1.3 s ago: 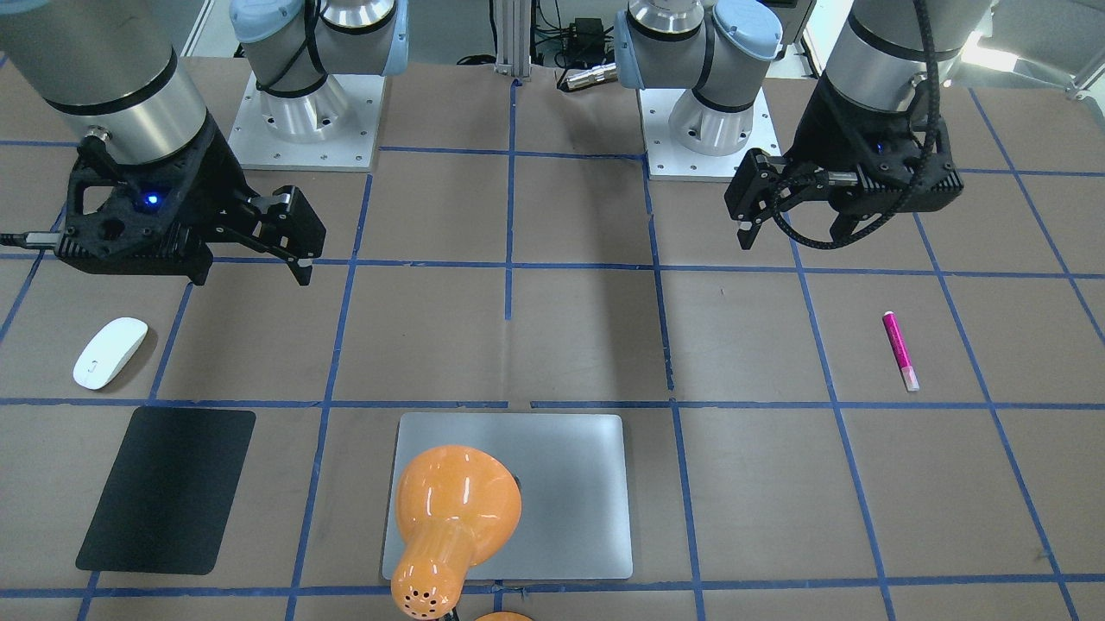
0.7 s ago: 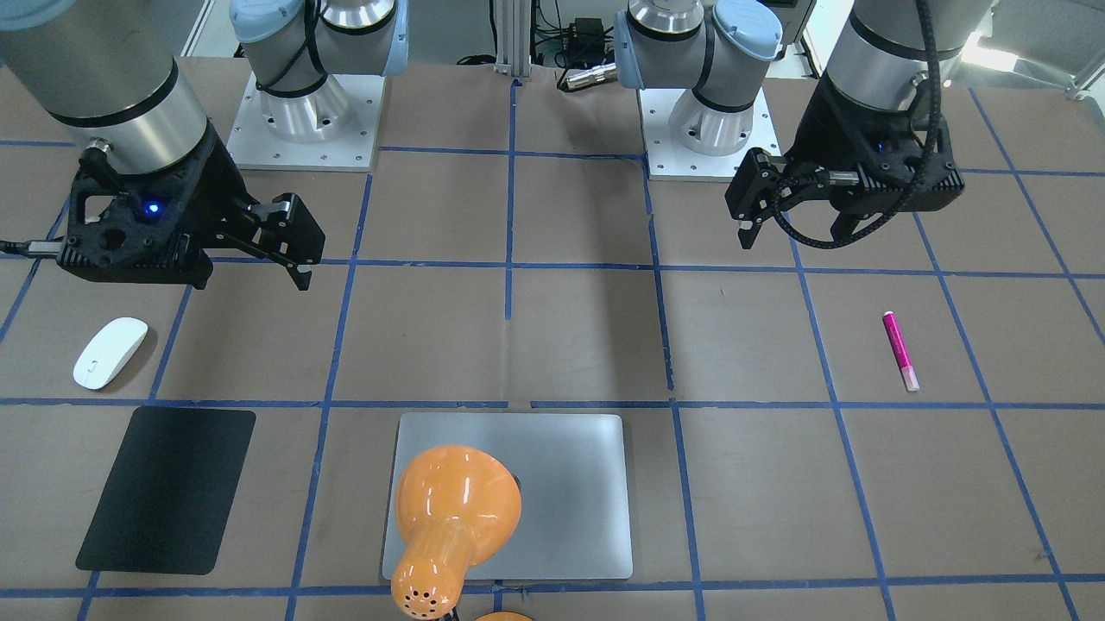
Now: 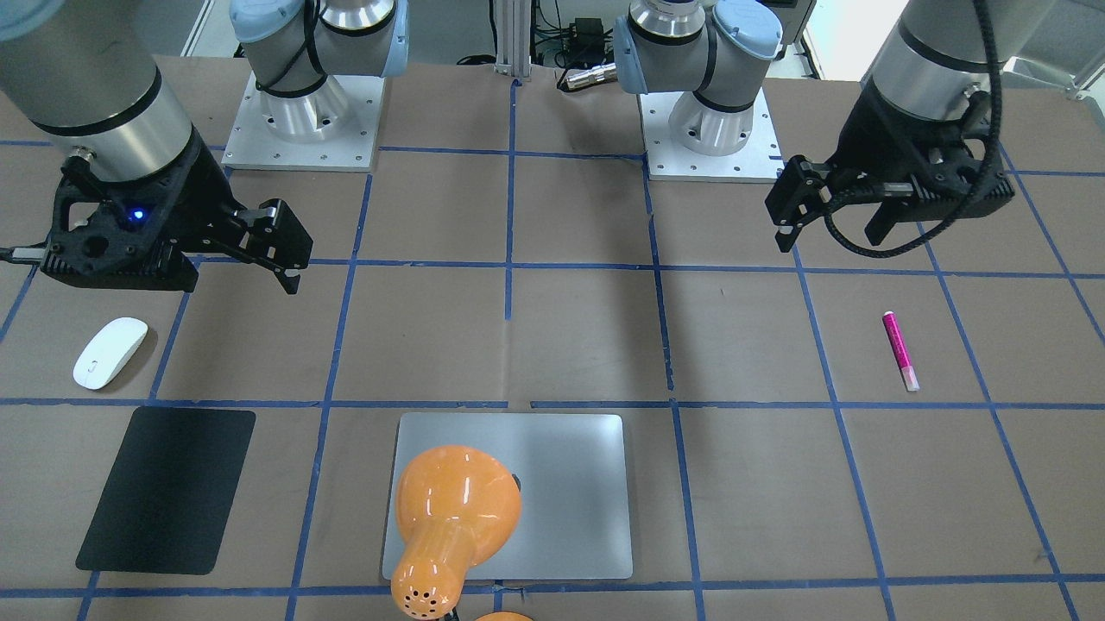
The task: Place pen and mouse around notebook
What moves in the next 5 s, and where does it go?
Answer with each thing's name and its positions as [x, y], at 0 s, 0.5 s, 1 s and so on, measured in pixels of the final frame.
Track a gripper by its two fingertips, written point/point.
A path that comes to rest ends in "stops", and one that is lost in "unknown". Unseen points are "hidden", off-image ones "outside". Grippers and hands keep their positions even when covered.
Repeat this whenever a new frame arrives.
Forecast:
pink pen: [900, 350] [900, 350] [900, 350] [900, 350] [900, 350] [900, 345] [884, 340] [781, 340] [667, 333] [543, 320] [508, 322]
white computer mouse: [110, 352] [110, 352] [110, 352] [110, 352] [110, 352] [110, 352] [109, 352] [97, 354] [104, 382] [130, 436] [156, 469]
robot's left gripper: [868, 241]/[786, 247] [963, 280]/[892, 280] [967, 339]/[906, 333] [932, 360]/[878, 353] [917, 363]/[885, 359] [906, 361]/[896, 360] [891, 347]/[881, 348] [799, 348]/[791, 353] [672, 338]/[667, 346] [549, 318]/[545, 328] [515, 320]/[512, 329]
robot's right gripper: [292, 286]/[199, 284] [266, 291]/[177, 286] [134, 328]/[55, 325] [113, 342]/[47, 337] [129, 350]/[69, 340] [135, 351]/[77, 338] [135, 352]/[79, 340] [129, 355]/[86, 346] [105, 372]/[63, 364] [153, 430]/[106, 431] [184, 469]/[137, 473]

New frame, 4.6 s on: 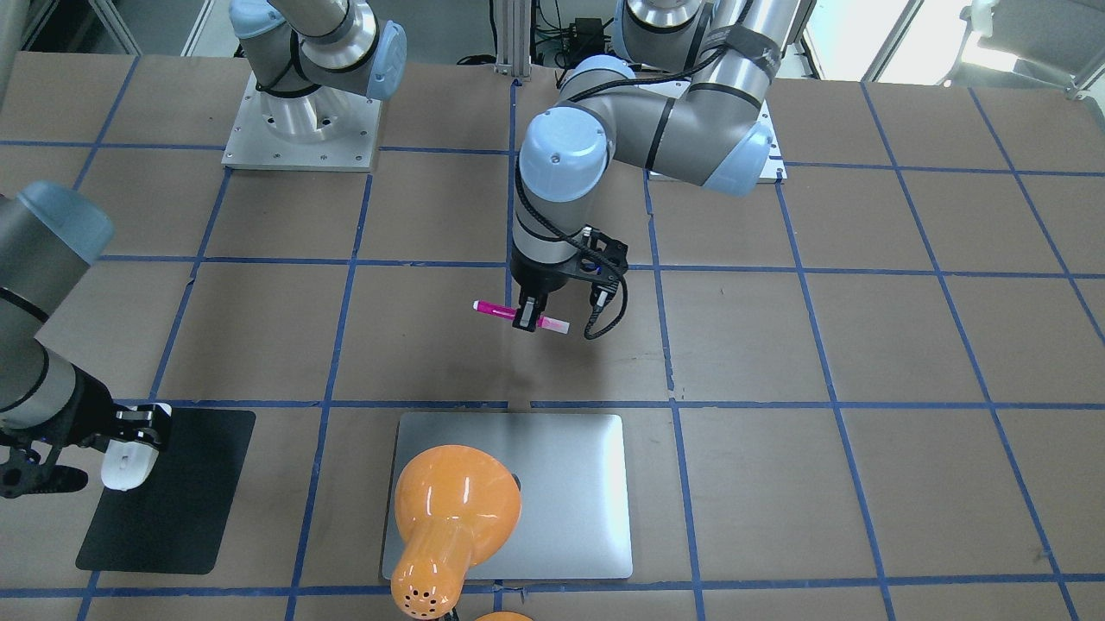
white computer mouse: [135, 447] [161, 475] stops
robot's left gripper: [534, 317]/[531, 326] [515, 322]/[512, 331] [517, 327]/[513, 338] [541, 310]/[513, 350] [627, 280]/[566, 298] [782, 229]/[703, 234] [798, 204]/[719, 206] stops
robot's right gripper: [162, 442]/[114, 444] [187, 472]/[141, 476] [195, 472]/[147, 476] [184, 468]/[109, 474] [230, 391]/[144, 396] [317, 239]/[226, 236] [317, 235]/[226, 232] [311, 238]/[218, 234] [311, 239]/[218, 236] [296, 245]/[204, 239] [287, 245]/[195, 238]

